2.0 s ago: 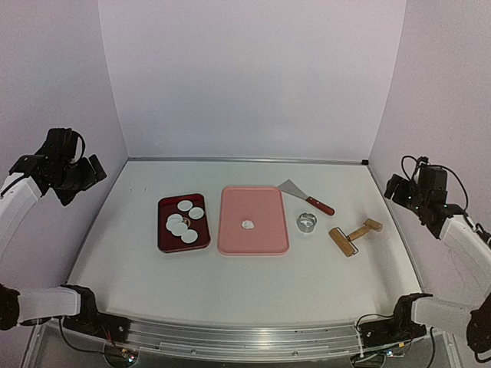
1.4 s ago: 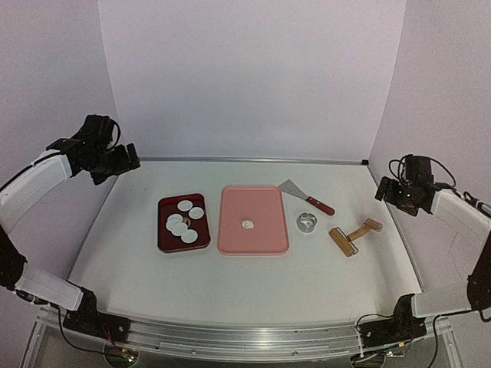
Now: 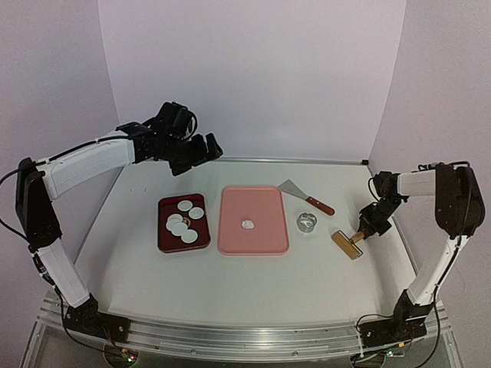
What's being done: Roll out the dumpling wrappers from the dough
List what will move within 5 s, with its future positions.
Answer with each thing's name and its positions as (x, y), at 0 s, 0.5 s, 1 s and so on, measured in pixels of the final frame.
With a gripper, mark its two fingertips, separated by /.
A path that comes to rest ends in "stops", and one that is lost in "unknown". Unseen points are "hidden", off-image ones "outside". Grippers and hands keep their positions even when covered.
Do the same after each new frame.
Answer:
wooden dough roller: (355, 238) (337, 193) (293, 168) (270, 160) (269, 160) (249, 165) (242, 162) (245, 154) (248, 154) (248, 171) (249, 182)
left gripper: (222, 154)/(175, 176) (250, 125)/(228, 145) (266, 134)/(247, 154) (272, 148)/(254, 166) (268, 143)/(256, 153) (250, 143)/(244, 153) (240, 135)/(238, 146) (238, 130)/(238, 140) (239, 135)/(236, 145) (240, 158)/(234, 169) (243, 169)/(235, 180)
right gripper: (359, 230)/(367, 238) (345, 185)/(350, 195) (301, 159)/(307, 170) (278, 148)/(283, 160) (277, 148)/(284, 160) (282, 139)/(300, 158) (271, 144)/(283, 168) (266, 130)/(276, 151) (265, 132)/(273, 147) (262, 148)/(270, 160) (262, 161)/(271, 170)

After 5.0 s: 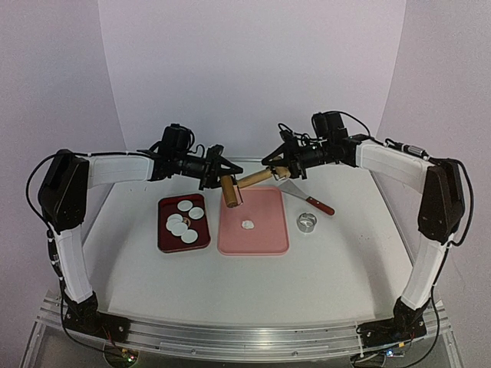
right gripper: (262, 162)/(271, 170) (261, 167)/(271, 174) (260, 165)/(272, 175) (259, 165)/(270, 180) (257, 168)/(266, 188) (257, 171)/(266, 189) (258, 170)/(268, 186) (262, 170)/(270, 185) (265, 178)/(269, 187) (263, 178)/(269, 187) (263, 174)/(270, 186)

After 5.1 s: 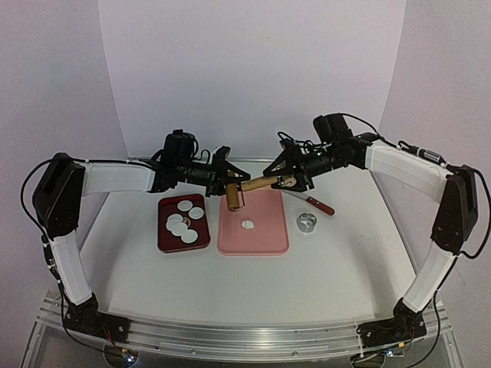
wooden dough roller: (255, 186) (255, 189) (257, 188) (257, 192) (261, 198) (265, 203) (263, 202) (261, 204) (260, 209) (265, 212) (268, 213)
left gripper: (250, 176)/(241, 187) (250, 179)/(240, 190) (253, 179)/(243, 190) (251, 178)/(238, 193) (243, 177)/(228, 193) (235, 192)/(221, 201) (234, 201)/(221, 206) (232, 205)/(221, 209) (226, 212)/(219, 214) stops
right gripper: (263, 173)/(271, 186) (262, 172)/(274, 188) (262, 173)/(272, 188) (263, 181)/(273, 191) (267, 187)/(277, 195) (269, 192)/(279, 200) (267, 192)/(276, 200) (265, 194)/(274, 202) (265, 199)/(273, 207) (269, 202)/(277, 209) (271, 202)/(280, 209)

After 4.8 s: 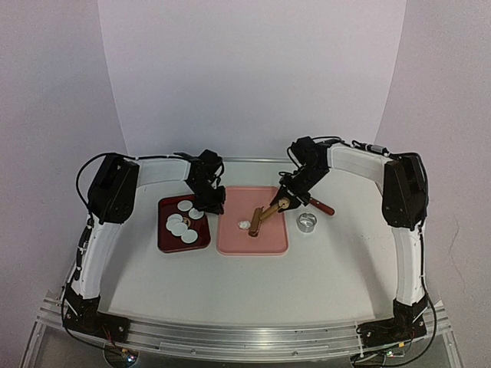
pink board: (252, 221) (255, 221) (259, 224) (262, 227) stops
white dough piece: (244, 225) (246, 225) (250, 227) (254, 231) stops
left gripper: (223, 213)/(219, 214) (227, 212)/(222, 214) (231, 215)/(226, 216) (235, 217)/(231, 218) stops

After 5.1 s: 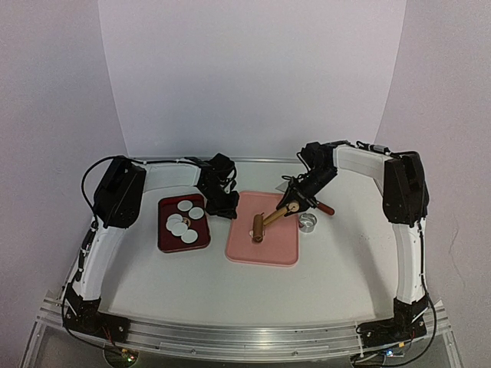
wooden dough roller: (272, 219) (271, 219) (269, 219) (268, 220) (268, 220) (272, 220) (278, 219) (285, 217) (293, 216) (298, 218) (293, 219)
pink board: (263, 228) (263, 228) (263, 228) (263, 228) (263, 228) (265, 227) (270, 226) (272, 225) (272, 225) (270, 226) (266, 240)
white dough piece: (256, 233) (256, 233) (255, 233) (255, 233) (256, 233) (258, 232) (264, 230) (268, 228) (270, 227) (267, 228) (260, 240)
metal ring cutter: (307, 222) (307, 222) (307, 222) (307, 222) (307, 222) (308, 222) (311, 222) (313, 222) (313, 222) (313, 222) (321, 226)
right gripper: (275, 208)/(285, 216) (275, 209)/(284, 216) (273, 209)/(282, 216) (272, 209)/(281, 217) (273, 209)/(281, 217) (276, 209)/(286, 217) (283, 209)/(292, 216) (290, 207)/(298, 216) (299, 206)/(307, 213) (302, 207)/(311, 214) (295, 206)/(305, 213)

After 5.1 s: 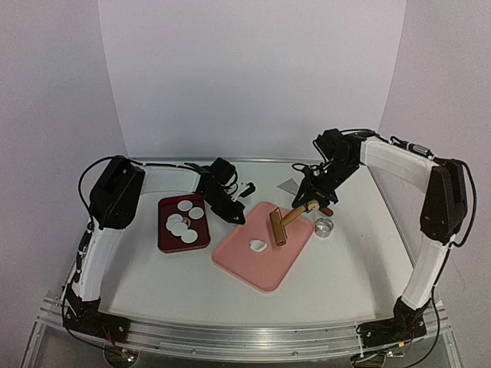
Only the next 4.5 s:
wooden dough roller: (290, 219) (287, 222) (280, 227) (273, 229) (272, 231) (270, 233) (269, 234) (267, 235) (265, 235) (263, 236)
left gripper: (245, 222)/(242, 225) (246, 219)/(234, 221) (234, 225)/(219, 229) (224, 249)/(207, 254) (220, 257)/(208, 260) (219, 259)/(214, 261) stops
right gripper: (292, 205)/(302, 212) (290, 207)/(300, 214) (282, 213)/(293, 218) (274, 215)/(286, 219) (274, 219)/(285, 223) (272, 221)/(283, 224) (270, 222)/(282, 225) (268, 222)/(280, 226) (266, 222)/(278, 226) (265, 223)/(276, 227)

